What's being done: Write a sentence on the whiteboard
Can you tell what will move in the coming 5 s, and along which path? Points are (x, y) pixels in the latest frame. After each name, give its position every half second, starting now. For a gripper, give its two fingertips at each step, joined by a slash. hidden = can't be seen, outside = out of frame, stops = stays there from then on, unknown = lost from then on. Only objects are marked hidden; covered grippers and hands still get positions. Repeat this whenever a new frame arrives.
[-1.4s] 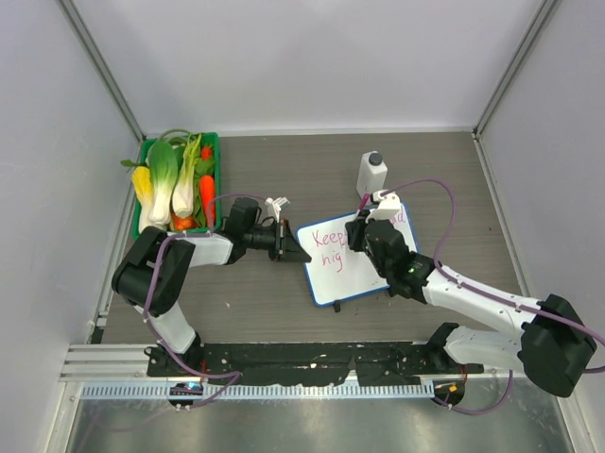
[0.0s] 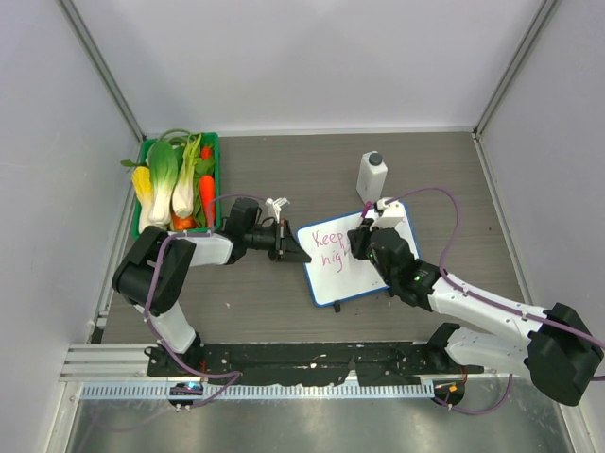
white marker with magenta cap: (358, 227) (360, 228) (362, 229) (364, 229) (366, 230) (368, 230) (375, 228) (400, 214) (396, 213) (387, 221) (384, 238)
robot's left gripper: (310, 261)/(310, 261) (310, 261)/(310, 261) (310, 261)/(310, 261) (310, 261)/(310, 261) (310, 261)/(310, 261) (310, 261)/(310, 261) (310, 261)/(310, 261) (310, 261)/(310, 260) (298, 264)/(308, 262) (288, 256)/(306, 256) (275, 252)/(297, 251)
robot's right gripper: (352, 232)/(356, 232) (354, 229)/(358, 229) (355, 230)/(359, 230) (356, 235)/(360, 235) (359, 233)/(362, 233) (362, 233)/(366, 233) (364, 235)/(368, 235) (388, 213)/(392, 214) (381, 217)/(384, 217) (375, 221)/(378, 222) (371, 237)/(374, 239)

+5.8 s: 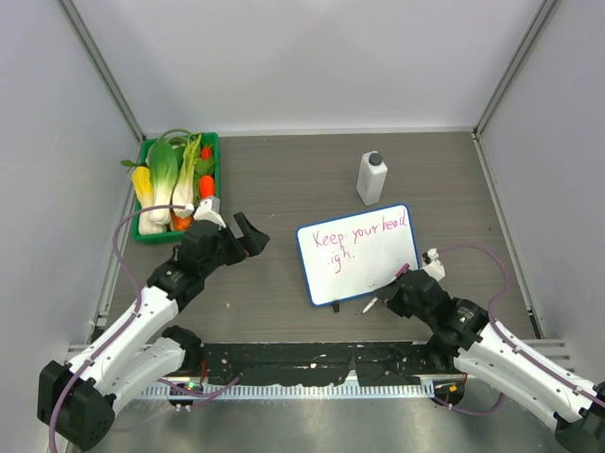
white marker with magenta cap: (386, 289) (390, 306) (391, 313) (392, 321) (393, 327) stops
robot's left gripper: (240, 246)/(266, 236) (231, 244)/(258, 232) (230, 241)/(258, 230) (231, 233)/(260, 223) (229, 226)/(259, 216) (228, 224)/(259, 215) (229, 221)/(260, 213) (232, 220)/(263, 213) (242, 239)/(270, 232) (242, 239)/(271, 232) (241, 225)/(271, 220)
robot's right gripper: (375, 294)/(378, 296) (377, 297)/(387, 306) (380, 283)/(398, 301) (381, 261)/(406, 276) (376, 237)/(407, 246) (374, 225)/(408, 235) (386, 204)/(421, 214) (386, 212)/(420, 222) (392, 224)/(425, 235) (389, 224)/(423, 235) (389, 220)/(423, 230)

